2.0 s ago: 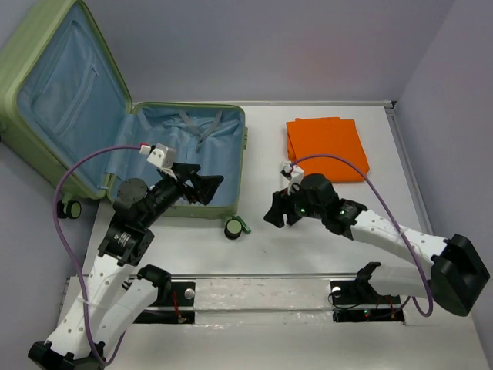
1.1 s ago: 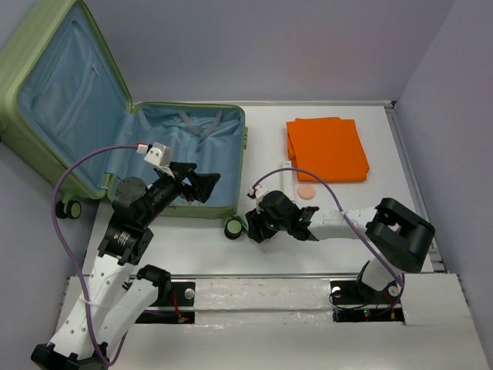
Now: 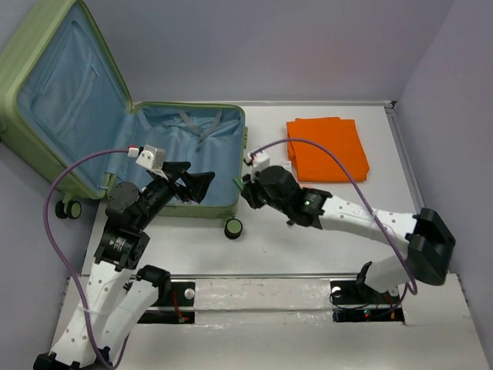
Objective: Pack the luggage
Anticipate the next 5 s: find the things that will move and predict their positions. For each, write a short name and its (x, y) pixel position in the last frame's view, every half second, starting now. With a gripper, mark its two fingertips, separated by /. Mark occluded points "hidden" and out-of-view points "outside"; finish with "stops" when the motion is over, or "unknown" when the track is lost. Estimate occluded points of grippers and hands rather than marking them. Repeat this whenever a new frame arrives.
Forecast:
small green tube: (240, 185) (204, 170) (189, 165) hidden (186, 166) (188, 166) (191, 166) (192, 166) hidden hidden hidden
long white box: (287, 182) (287, 182) (287, 182) (243, 148) (191, 147) (177, 162) stops
slim black tube: (299, 216) (299, 216) (299, 216) (299, 216) (299, 216) (299, 216) (299, 216) hidden (142, 179) (146, 190) hidden
round peach puff: hidden hidden hidden (306, 191) (306, 191) (306, 191) hidden (306, 191) (297, 187) (272, 168) hidden
robot's left gripper: (191, 162)/(213, 171) (189, 162)/(212, 171) (189, 162)/(212, 171) (196, 162)/(217, 173) (225, 172)/(240, 181) (279, 201)/(296, 212) (297, 210)/(308, 218) (283, 213)/(287, 215) (185, 150)/(210, 142) (191, 164)/(214, 157) (197, 165)/(219, 160)
robot's right gripper: (243, 191)/(246, 188) (258, 183)/(279, 177) (284, 195)/(297, 193) (260, 163)/(268, 161) (275, 165)/(293, 163) (324, 185)/(341, 191) (323, 186)/(339, 192) (312, 194)/(327, 197) (307, 192)/(307, 192) (263, 158)/(263, 158) (277, 150)/(294, 151)

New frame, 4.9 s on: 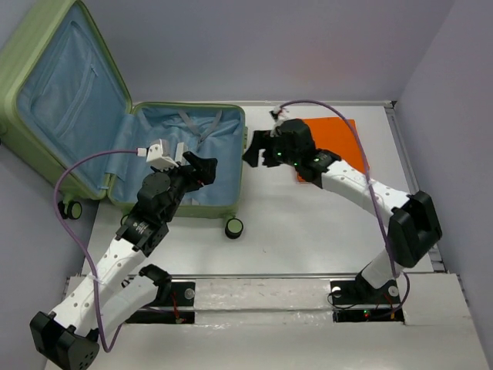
folded orange cloth: (327, 150) (327, 150) (327, 150) (328, 170) (328, 174) (329, 175) (319, 174) (313, 174) (308, 173) (310, 163) (230, 161)
robot's left gripper: (193, 165)/(215, 159) (231, 174)/(253, 175) (255, 175)/(279, 179) (284, 162)/(308, 166) (288, 164)/(310, 167) (300, 159)/(311, 160) (289, 160)/(290, 160) (289, 160)/(291, 160) (288, 159)/(290, 159) (297, 145)/(299, 145) (212, 94)/(215, 93)
robot's right gripper: (243, 155)/(261, 153) (336, 178)/(348, 190) (337, 180)/(337, 180) (334, 201)/(340, 211) (332, 207)/(344, 220) (335, 198)/(348, 210) (347, 187)/(364, 203) (336, 183)/(350, 198) (325, 185)/(327, 188) (324, 166)/(325, 168) (259, 123)/(262, 125)

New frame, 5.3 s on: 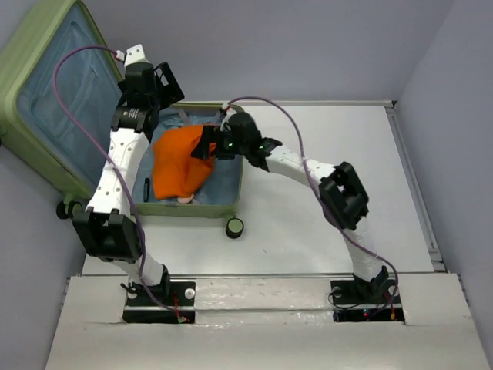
green suitcase: (117, 125) (117, 125) (117, 125) (117, 125) (118, 125) (147, 134) (183, 145) (219, 157) (233, 162) (230, 162) (229, 161)
robot's left gripper: (150, 99)/(176, 89) (91, 148)/(120, 130) (63, 197)/(85, 173) (48, 186)/(67, 166) (56, 162)/(59, 158) (111, 153)/(112, 152) (218, 176)/(247, 192) (180, 136)/(213, 137) (147, 93)/(171, 81) (150, 73)/(169, 62) (186, 87)/(202, 82)
robot's right gripper: (194, 153)/(212, 153) (200, 163)/(220, 158) (231, 165)/(235, 162) (232, 182)/(247, 172) (235, 185)/(250, 178) (244, 172)/(245, 172) (255, 171)/(256, 171) (295, 176)/(296, 176) (321, 153)/(323, 153) (273, 227)/(273, 227) (280, 213)/(280, 213)

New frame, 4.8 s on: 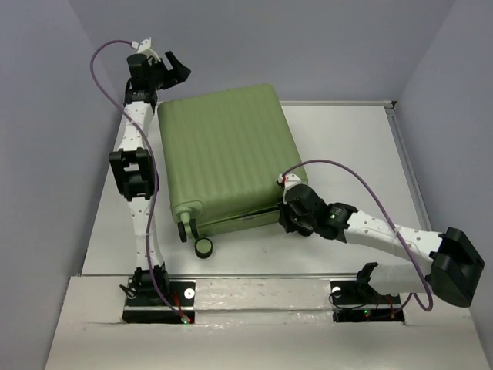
green suitcase: (230, 162) (227, 159) (202, 161) (174, 157) (168, 156) (168, 156) (168, 156) (172, 156) (234, 159) stops
robot's left gripper: (172, 77)/(189, 71) (174, 89)/(190, 84) (167, 135)/(181, 125) (170, 146)/(190, 137) (172, 133)/(197, 126) (168, 152)/(193, 147) (165, 153)/(192, 149) (163, 154)/(190, 150) (161, 143)/(189, 138) (137, 116)/(159, 103) (149, 109)/(166, 96)
robot's right gripper: (280, 220)/(280, 220) (287, 201)/(287, 201) (272, 153)/(275, 153) (251, 118)/(270, 117) (252, 185)/(268, 178) (243, 185)/(255, 177) (238, 179)/(248, 175) (248, 175)/(258, 172) (321, 135)/(333, 138) (319, 135)/(330, 136) (304, 180)/(304, 180)

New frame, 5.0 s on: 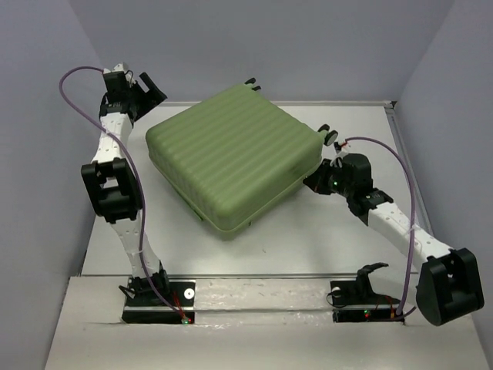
robot's left gripper: (149, 109)/(166, 96) (160, 134)/(174, 119) (155, 161)/(167, 143) (125, 102)/(147, 89) (227, 206)/(239, 211) (239, 232)/(251, 237) (236, 224)/(249, 227) (235, 220)/(249, 222) (241, 217)/(256, 219) (250, 209)/(266, 211) (166, 135)/(194, 128)
robot's right gripper: (304, 180)/(304, 180) (299, 165)/(299, 165) (302, 146)/(305, 147) (303, 170)/(305, 170) (281, 199)/(281, 199) (280, 211)/(283, 209) (274, 214)/(281, 207) (273, 206)/(274, 205) (273, 220)/(273, 220) (255, 226)/(255, 226) (253, 226)/(253, 226)

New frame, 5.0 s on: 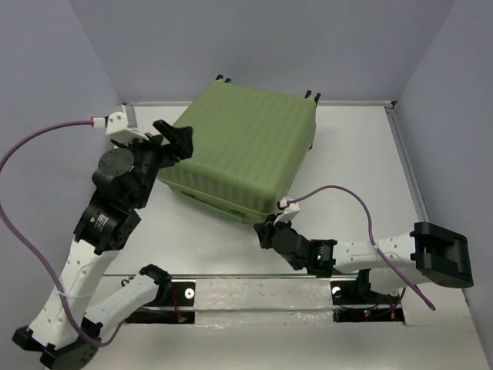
green suitcase: (236, 150) (236, 150) (237, 150) (243, 152) (246, 153) (250, 160) (262, 157) (266, 156) (264, 166) stops
robot's left gripper: (166, 135)/(194, 128) (146, 140)/(169, 130) (166, 140)/(185, 135) (171, 146)/(191, 143) (175, 152)/(194, 149) (181, 156)/(201, 153) (203, 176)/(224, 174) (248, 204)/(272, 209) (168, 132)/(194, 125) (161, 160)/(177, 145) (174, 154)/(183, 138)
robot's right gripper: (253, 226)/(253, 226) (253, 227)/(253, 227) (243, 221)/(243, 221) (203, 208)/(203, 208) (212, 237)/(228, 218) (305, 145)/(330, 149) (293, 122)/(313, 122) (283, 106)/(302, 101) (279, 113)/(299, 107) (287, 136)/(306, 127) (287, 162)/(304, 152)

